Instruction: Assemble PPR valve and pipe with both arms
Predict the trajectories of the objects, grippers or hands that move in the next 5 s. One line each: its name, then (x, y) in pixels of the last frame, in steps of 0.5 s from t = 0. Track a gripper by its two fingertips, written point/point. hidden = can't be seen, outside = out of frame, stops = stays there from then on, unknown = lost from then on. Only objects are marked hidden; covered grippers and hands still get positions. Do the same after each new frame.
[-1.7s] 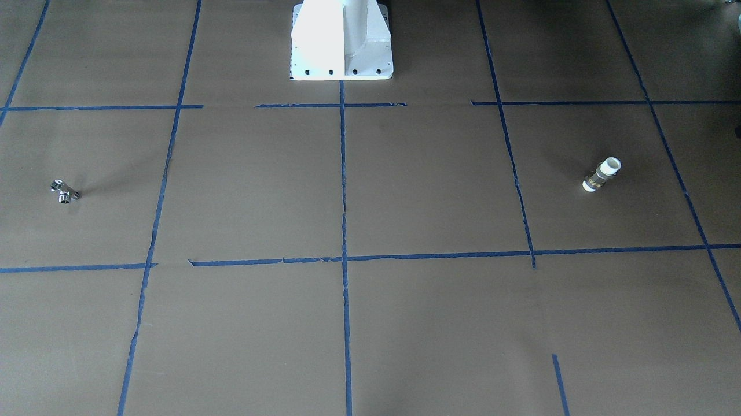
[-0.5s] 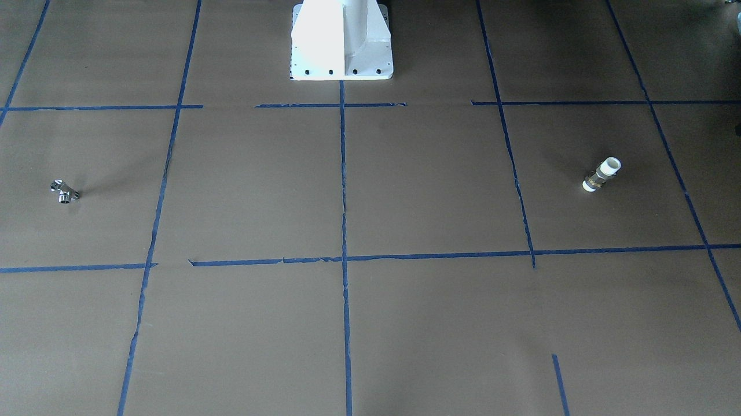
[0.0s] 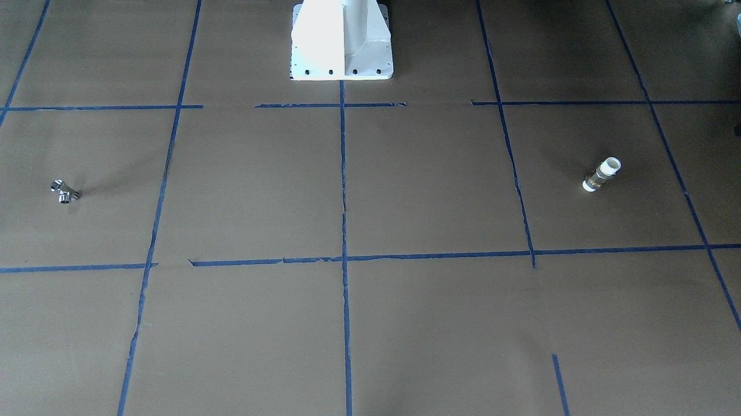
white PPR valve with metal middle: (601, 174) (601, 174) (601, 174) (601, 174) (601, 174) (601, 174) (601, 174) (601, 174) (601, 174) (554, 173) (476, 171)
robot's left gripper: outside/(737, 133) outside/(735, 132) (738, 156)/(695, 147) (667, 162)/(628, 156) (638, 162)/(599, 160) (628, 162)/(589, 160) (624, 163)/(587, 161) (621, 165)/(592, 163) (623, 167)/(596, 165) (612, 168)/(597, 167) (537, 178)/(523, 177)

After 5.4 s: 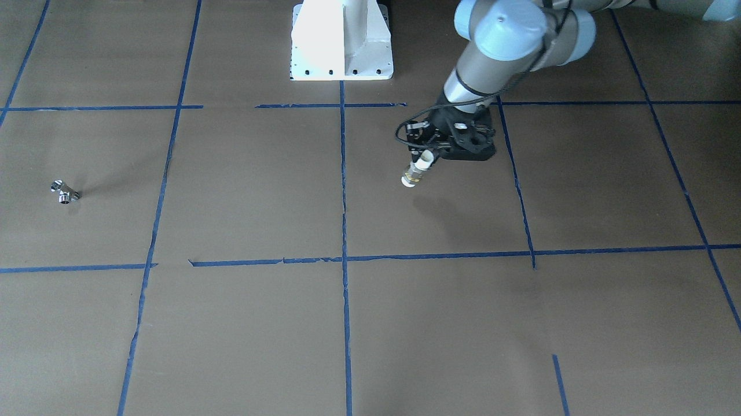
white PPR valve with metal middle: (418, 169) (361, 176) (342, 178) stops
robot's left gripper: (430, 161)/(415, 161) (357, 168)/(341, 168) (350, 168)/(335, 168) (351, 167)/(335, 167) (356, 166)/(330, 166) (362, 161)/(320, 161) (384, 156)/(340, 154) (402, 150)/(358, 148) (404, 149)/(360, 147) stops
robot's right gripper: outside outside outside outside outside outside (2, 152)/outside (63, 185)/(20, 191) (78, 191)/(37, 196) (80, 192)/(47, 195) (78, 192)/(58, 195)

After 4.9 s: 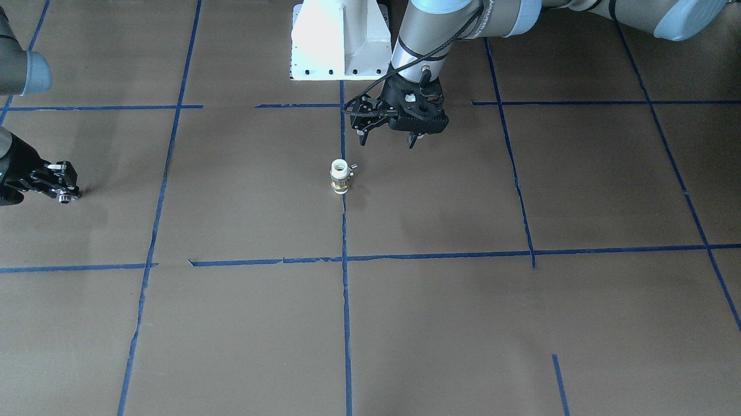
small chrome pipe fitting: (65, 192) (79, 188) (92, 185) (190, 169) (295, 153) (311, 156) (327, 159) (339, 161) stops
robot's left gripper: (406, 147)/(363, 144) (407, 146)/(364, 144) (412, 144)/(369, 141) (439, 137)/(397, 135) (453, 136)/(411, 134) stops
robot's right gripper: (78, 192)/(56, 195) (79, 192)/(61, 194) (91, 186)/(79, 188) (200, 174)/(188, 175) (327, 149)/(315, 148) (353, 156)/(341, 154) (348, 162)/(336, 159) (346, 162)/(334, 159) (345, 163)/(333, 159) (353, 163)/(327, 156) (352, 150)/(313, 142)

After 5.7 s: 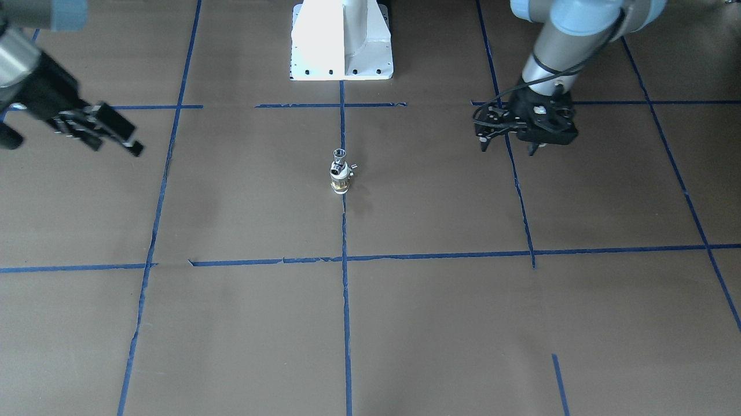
robot's left gripper: (524, 153)/(481, 150) (646, 163)/(598, 153) outside/(715, 153) outside outside outside outside outside outside outside outside
robot's right gripper: (141, 152)/(103, 148) outside outside outside outside outside outside outside outside outside outside

